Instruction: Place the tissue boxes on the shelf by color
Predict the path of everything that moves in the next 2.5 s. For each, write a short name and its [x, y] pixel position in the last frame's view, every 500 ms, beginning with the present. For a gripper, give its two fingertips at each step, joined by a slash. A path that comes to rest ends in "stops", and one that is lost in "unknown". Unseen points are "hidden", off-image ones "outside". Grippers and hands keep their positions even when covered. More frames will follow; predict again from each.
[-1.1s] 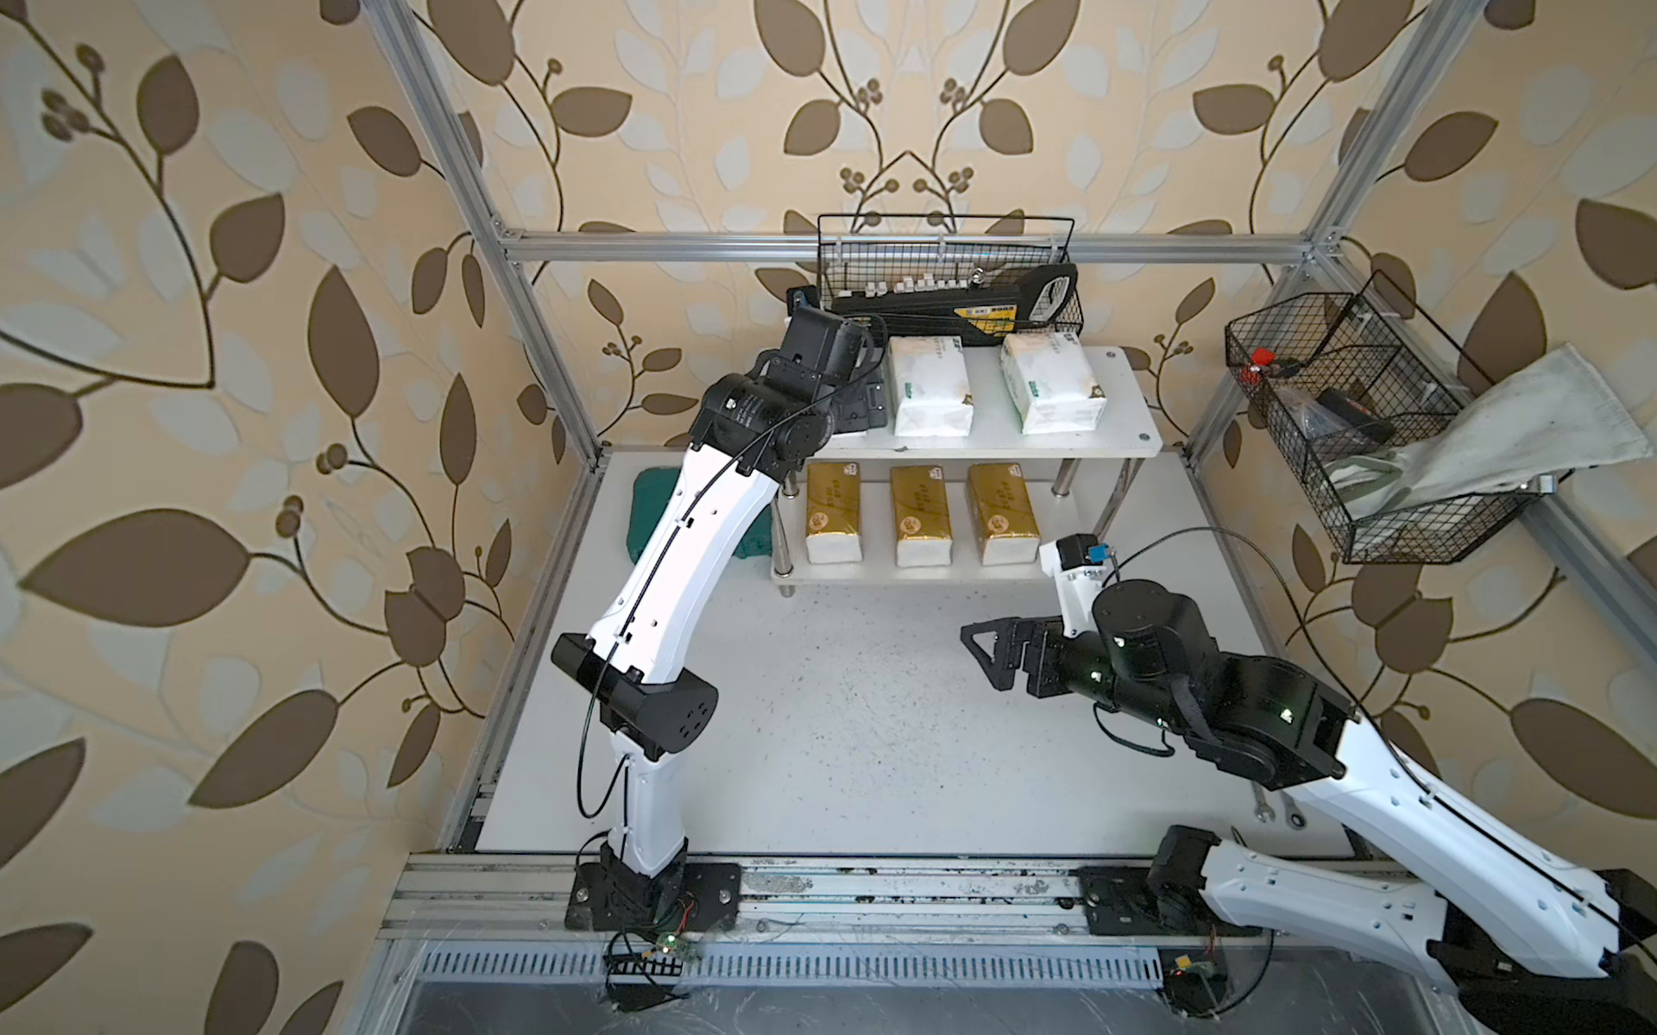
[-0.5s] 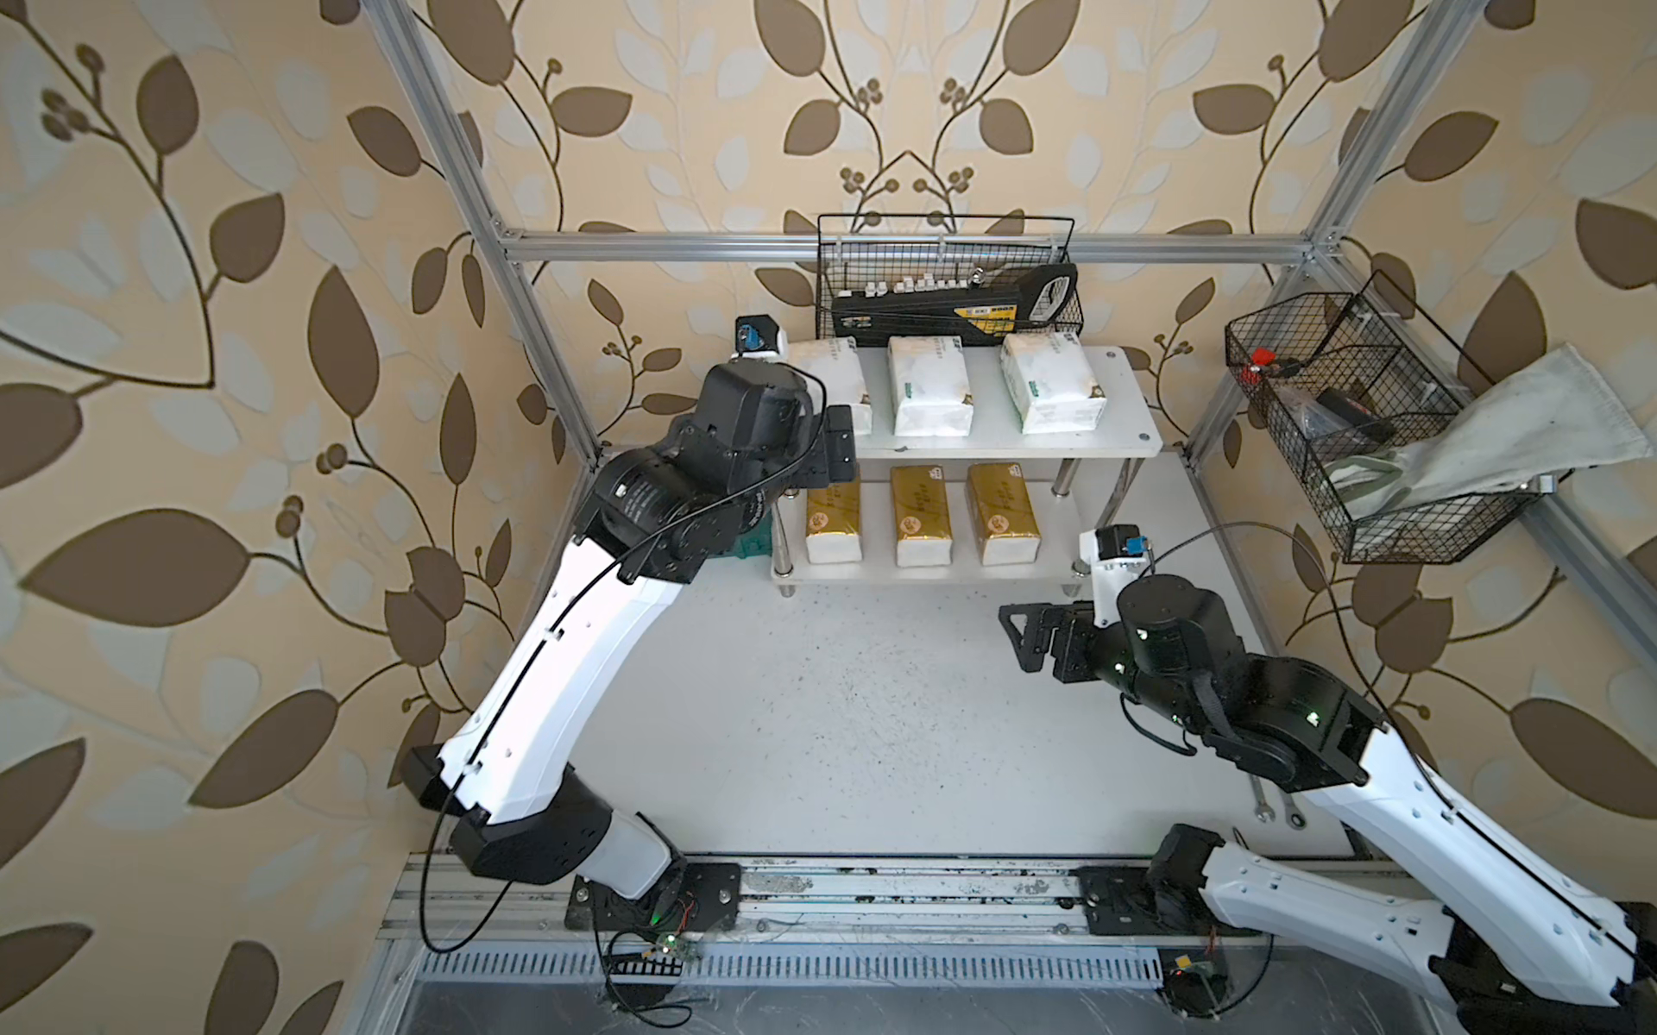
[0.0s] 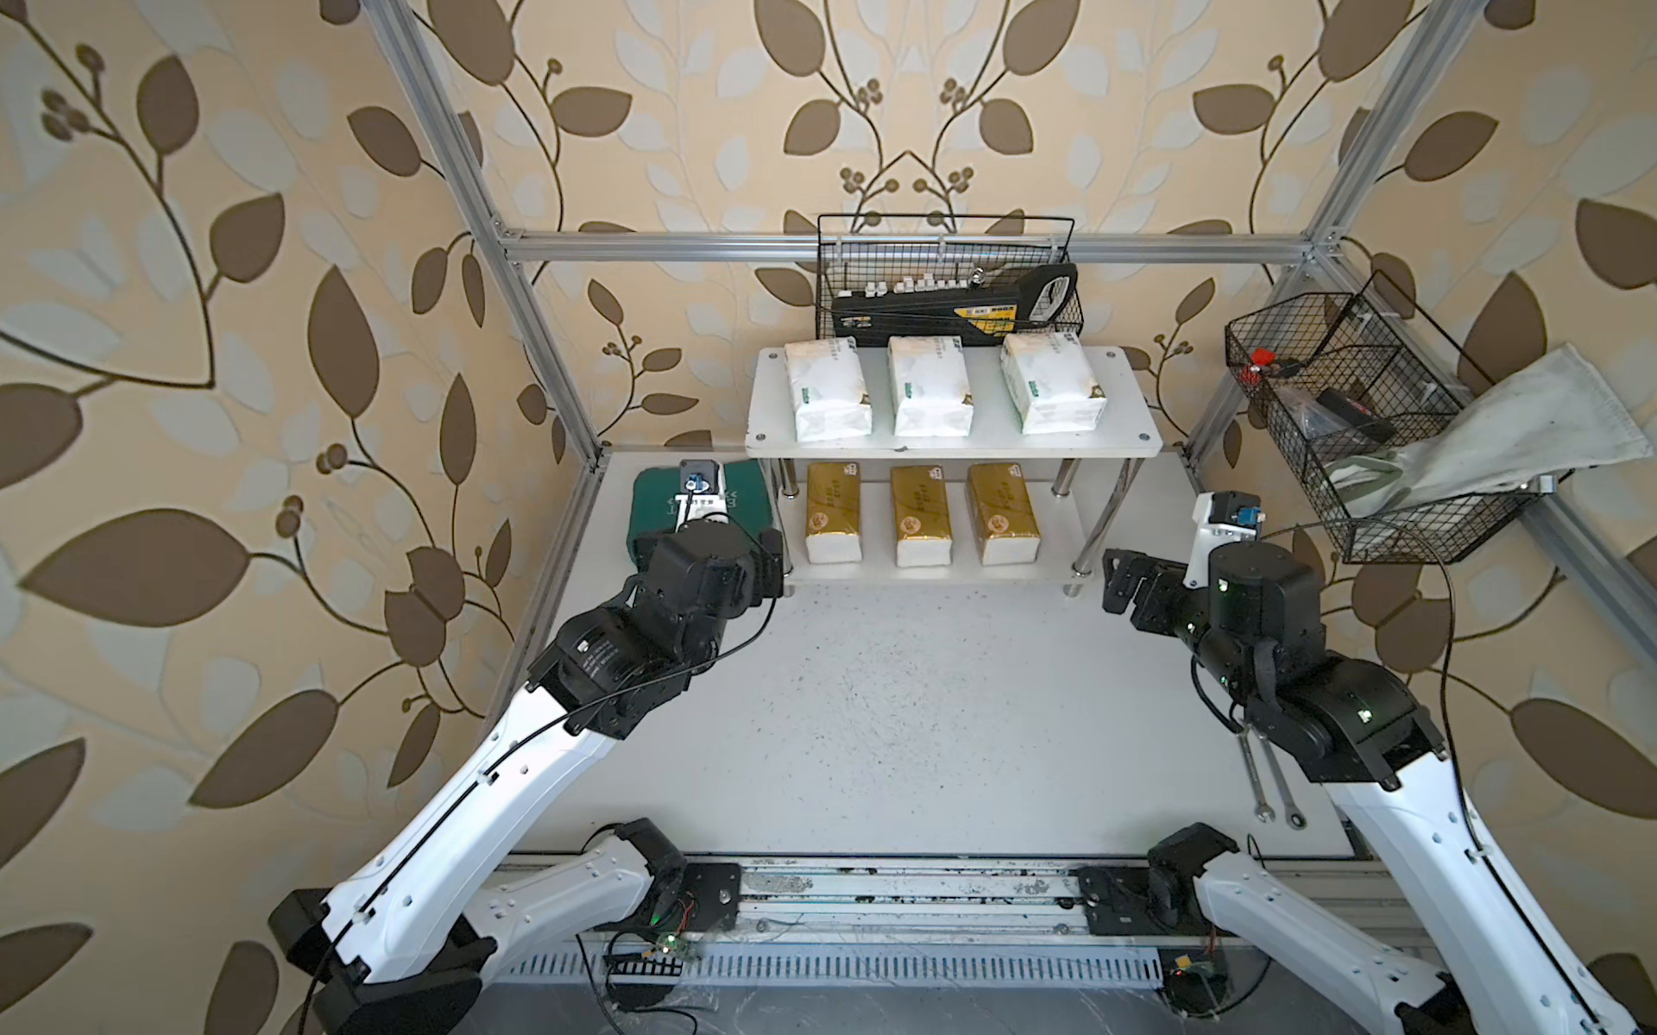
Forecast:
robot's left gripper: [681, 530]/[766, 530] [625, 575]/[702, 566] [628, 580]/[697, 570] [640, 614]/[705, 608] stops
robot's right gripper: [1107, 555]/[1188, 571] [1153, 556]/[1236, 578] [1109, 593]/[1181, 608] [1073, 601]/[1140, 605] [1082, 590]/[1148, 597] [1081, 590]/[1147, 596]

